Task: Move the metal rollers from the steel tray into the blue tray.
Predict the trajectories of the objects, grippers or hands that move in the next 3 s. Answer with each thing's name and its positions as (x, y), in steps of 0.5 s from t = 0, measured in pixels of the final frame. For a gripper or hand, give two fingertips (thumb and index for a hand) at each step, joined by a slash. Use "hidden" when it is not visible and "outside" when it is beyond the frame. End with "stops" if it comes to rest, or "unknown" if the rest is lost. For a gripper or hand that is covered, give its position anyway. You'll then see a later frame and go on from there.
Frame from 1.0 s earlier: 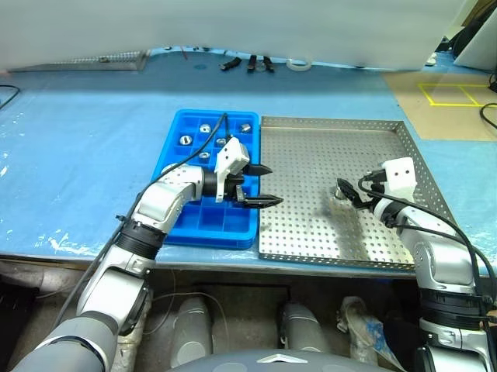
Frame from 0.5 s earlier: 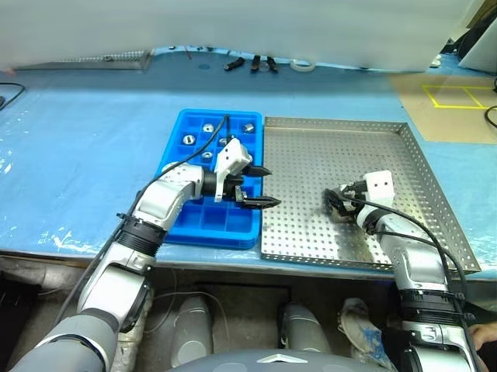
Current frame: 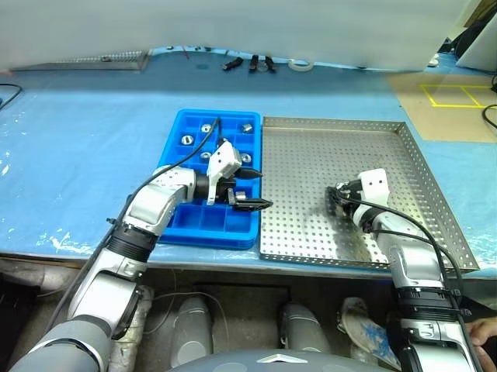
metal roller: (340, 191) (288, 170) (246, 184) (239, 207) (235, 219) (222, 220) (216, 222)
left gripper: (273, 203)/(263, 174) (236, 207)/(221, 181) (209, 213)/(189, 190) (210, 213)/(189, 190) (222, 201)/(203, 178) (250, 181)/(234, 157) (273, 178)/(257, 155)
right gripper: (327, 188)/(344, 184) (274, 173)/(289, 163) (234, 193)/(242, 177) (230, 209)/(236, 190) (240, 197)/(250, 175) (283, 160)/(306, 141) (316, 167)/(347, 159)
human hand: (468, 341)/(464, 326) (479, 342)/(471, 337) outside outside outside (411, 359)/(400, 360) outside

